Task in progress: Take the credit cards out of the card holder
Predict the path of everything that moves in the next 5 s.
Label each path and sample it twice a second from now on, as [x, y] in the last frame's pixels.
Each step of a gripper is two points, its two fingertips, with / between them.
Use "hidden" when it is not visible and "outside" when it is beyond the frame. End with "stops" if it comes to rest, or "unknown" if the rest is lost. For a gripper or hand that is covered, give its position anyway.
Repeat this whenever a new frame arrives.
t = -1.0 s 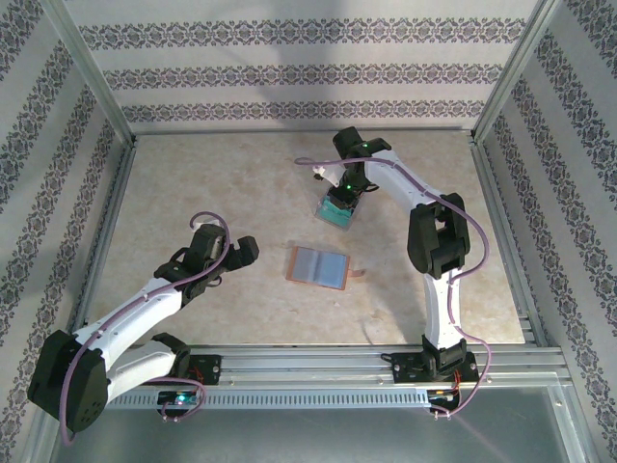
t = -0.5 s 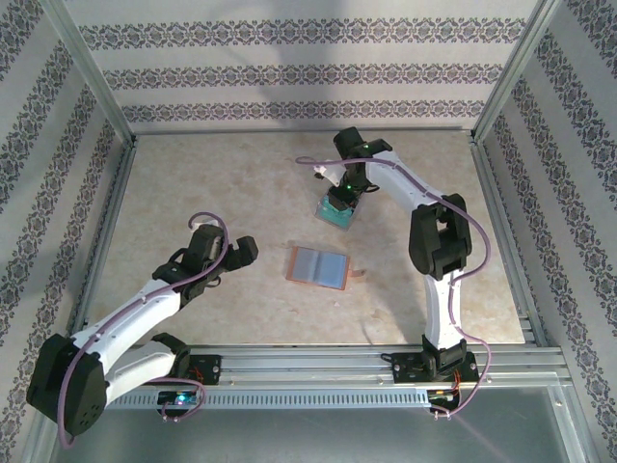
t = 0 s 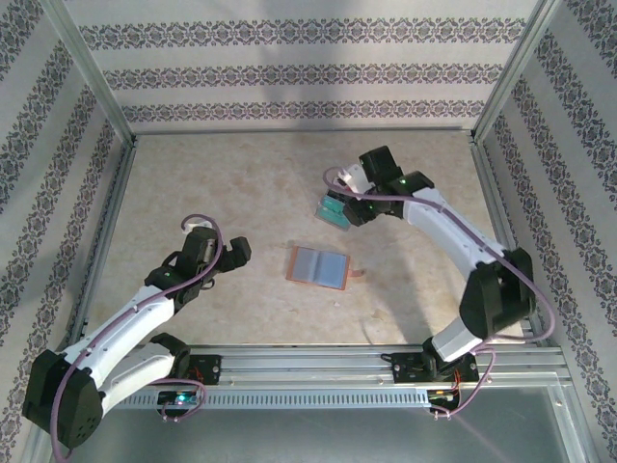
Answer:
robot's left gripper: [211, 254]/[243, 245] [198, 247]/[233, 241] [181, 235]/[217, 230] [159, 226]/[196, 218] [163, 216]/[198, 211] [174, 222]/[206, 220] [186, 219]/[217, 220] [187, 213]/[218, 214] stops
robot's right gripper: [351, 212]/[364, 202] [380, 227]/[416, 216] [412, 229]/[452, 232] [420, 229]/[456, 240] [425, 222]/[459, 236] [419, 215]/[455, 223] [418, 219]/[453, 225] [417, 214]/[452, 221] [409, 214]/[443, 219] [400, 206]/[432, 206] [393, 209]/[423, 206]

